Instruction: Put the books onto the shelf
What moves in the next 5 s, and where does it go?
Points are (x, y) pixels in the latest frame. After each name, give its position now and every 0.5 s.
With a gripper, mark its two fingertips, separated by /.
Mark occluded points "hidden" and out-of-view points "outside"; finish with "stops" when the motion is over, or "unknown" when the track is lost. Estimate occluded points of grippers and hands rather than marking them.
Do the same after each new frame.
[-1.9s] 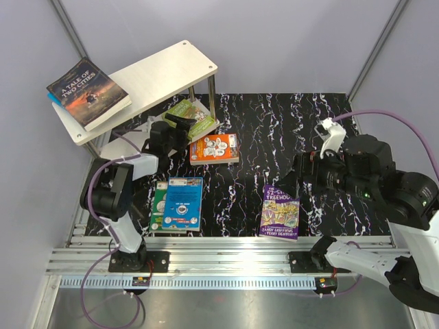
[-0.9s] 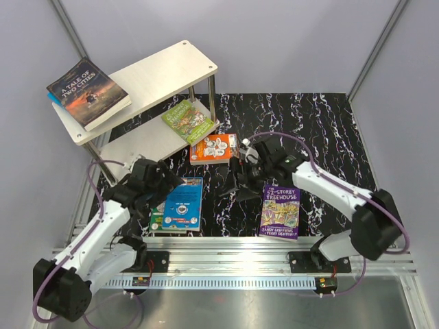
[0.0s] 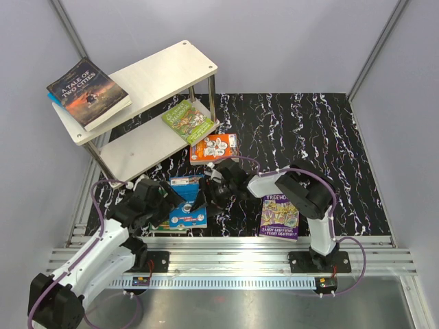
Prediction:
blue paperback book: (187, 202) (202, 204) (223, 179) (236, 178) (244, 182) (246, 178) (239, 172) (233, 170) (222, 174) (206, 151) (202, 134)
robot's left gripper: (169, 217)/(185, 201) (171, 214)/(188, 199) (198, 189)/(211, 180) (226, 185)/(231, 183) (238, 187)/(242, 184) (243, 184)/(246, 178) (237, 183)/(238, 177) (233, 181)/(233, 180) (222, 181)/(224, 180) (204, 164)/(206, 162) (204, 138)/(205, 136)
robot's right gripper: (192, 211)/(204, 216) (210, 216)/(213, 217) (228, 192)/(232, 192) (241, 191)/(244, 192) (248, 193)/(251, 193) (248, 189)/(251, 190) (247, 189)/(250, 189) (241, 186)/(244, 186) (239, 183)/(256, 185) (249, 184)/(269, 185) (250, 188)/(270, 187)

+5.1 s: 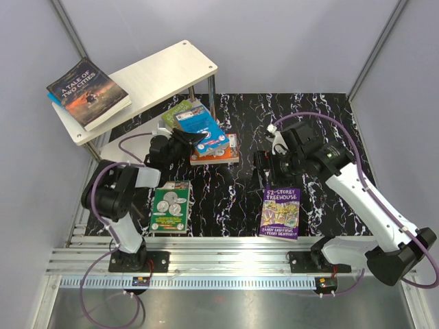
blue paperback book: (202, 131) (192, 114) (191, 115) (191, 116) (190, 115) (191, 116) (193, 119) (200, 145) (220, 196) (232, 220) (232, 220)
lime green Treehouse book: (189, 122) (189, 122) (189, 122) (189, 122) (189, 122) (189, 122) (190, 125) (192, 139) (200, 157) (205, 162) (208, 162)
A Tale of Two Cities book: (89, 93) (89, 93) (89, 93) (89, 93) (89, 93) (89, 93) (88, 93) (84, 91) (82, 89) stops
robot's left gripper: (203, 137)/(204, 134) (193, 118)/(194, 115) (192, 121)/(193, 118) (190, 121)/(192, 118) (187, 127)/(193, 111) (188, 131)/(197, 113) (189, 137)/(198, 118) (177, 155)/(190, 137) (161, 158)/(176, 140) (177, 166)/(193, 153) (183, 168)/(202, 161)
robot's right gripper: (249, 189)/(269, 187) (247, 190)/(268, 187) (246, 190)/(267, 187) (245, 189)/(266, 187) (245, 189)/(266, 187) (245, 189)/(266, 187) (246, 190)/(267, 187) (246, 191)/(266, 188) (241, 191)/(261, 189) (235, 190)/(254, 191) (237, 187)/(255, 191)

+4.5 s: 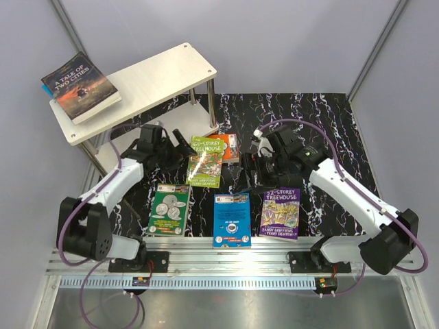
lime green Treehouse book: (205, 162) (208, 162) (211, 162) (213, 162) (196, 139) (192, 125) (189, 124) (187, 124) stops
robot's left gripper: (179, 165)/(196, 153) (184, 167)/(202, 160) (197, 168)/(206, 166) (203, 167)/(206, 165) (190, 146)/(191, 143) (185, 131)/(186, 128) (183, 124)/(184, 120) (178, 134)/(184, 117) (164, 160)/(178, 144) (185, 197)/(205, 189) (206, 216)/(227, 214)
robot's right gripper: (235, 191)/(254, 192) (237, 187)/(255, 191) (237, 189)/(256, 193) (239, 187)/(257, 191) (240, 188)/(258, 191) (240, 189)/(259, 192) (240, 190)/(259, 193) (240, 190)/(258, 194) (239, 191)/(256, 196) (242, 207)/(261, 214) (239, 216)/(256, 226)

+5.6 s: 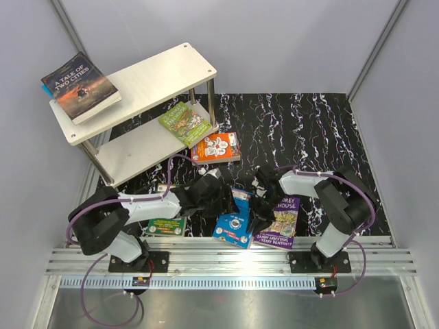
blue paperback book: (236, 218) (238, 217) (237, 212) (230, 196) (231, 182) (237, 176) (236, 172) (228, 169) (216, 167) (204, 166) (197, 153)
purple Treehouse book: (278, 221) (290, 217) (331, 203) stops
robot's left gripper: (224, 215)/(240, 212) (241, 219)/(251, 215) (238, 218)/(247, 215) (224, 200)/(233, 197) (233, 180)/(238, 174) (234, 177)/(241, 170) (209, 184)/(224, 174) (216, 188)/(223, 183) (224, 188)/(226, 186) (199, 184)/(202, 182) (186, 158)/(188, 155)
robot's right gripper: (247, 232)/(252, 234) (249, 233)/(256, 235) (246, 228)/(267, 230) (249, 191)/(267, 196) (240, 174)/(250, 185) (243, 171)/(245, 173) (243, 164)/(245, 166) (239, 161)/(241, 164) (240, 163)/(243, 167) (243, 148)/(258, 161) (246, 162)/(261, 175)

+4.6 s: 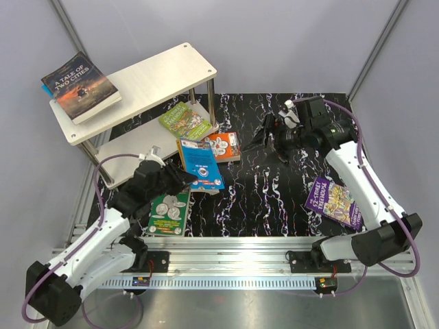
blue paperback book: (201, 166) (196, 148) (191, 130) (187, 111) (188, 115) (188, 117) stops
dark green book with coins: (169, 210) (169, 210) (169, 210) (169, 210) (169, 210) (169, 210) (169, 210) (169, 210) (170, 210) (175, 209) (210, 207)
robot's left gripper: (194, 179)/(196, 177) (184, 154)/(185, 151) (185, 147)/(185, 145) (185, 122)/(184, 120) (186, 132)/(186, 129) (184, 132)/(187, 122) (172, 147)/(180, 130) (157, 175)/(171, 159) (147, 206)/(165, 193) (155, 209)/(170, 198) (195, 206)/(210, 197)
robot's right gripper: (245, 150)/(260, 164) (245, 163)/(260, 175) (241, 168)/(256, 179) (240, 168)/(254, 179) (239, 167)/(253, 177) (239, 167)/(252, 177) (239, 169)/(253, 179) (241, 177)/(254, 188) (243, 184)/(256, 195) (244, 187)/(257, 199) (231, 209)/(245, 219)

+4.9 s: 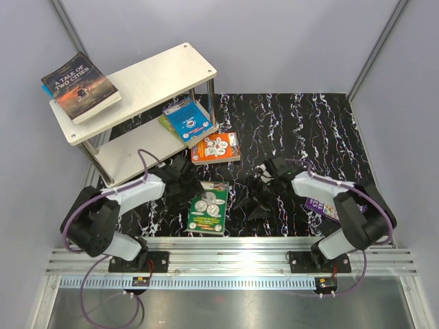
blue paperback book: (188, 119) (188, 119) (188, 119) (188, 119) (188, 119) (187, 117) (186, 116) (184, 112) (177, 105) stops
dark green book with coins: (209, 207) (224, 206) (231, 197) (234, 187) (230, 177) (214, 167) (199, 157) (189, 144) (182, 125) (195, 123) (182, 119)
robot's left gripper: (190, 206)/(205, 197) (209, 204)/(223, 195) (212, 205)/(225, 195) (213, 203)/(219, 194) (226, 196)/(229, 191) (216, 193)/(218, 191) (188, 175)/(190, 172) (188, 158)/(189, 155) (183, 140)/(184, 137) (196, 139)/(195, 136) (184, 134)/(184, 131)
robot's right gripper: (235, 207)/(249, 218) (232, 217)/(235, 219) (235, 206)/(238, 207) (244, 192)/(246, 194) (241, 190)/(243, 192) (241, 180)/(259, 190) (246, 176)/(266, 185) (241, 183)/(261, 190) stops

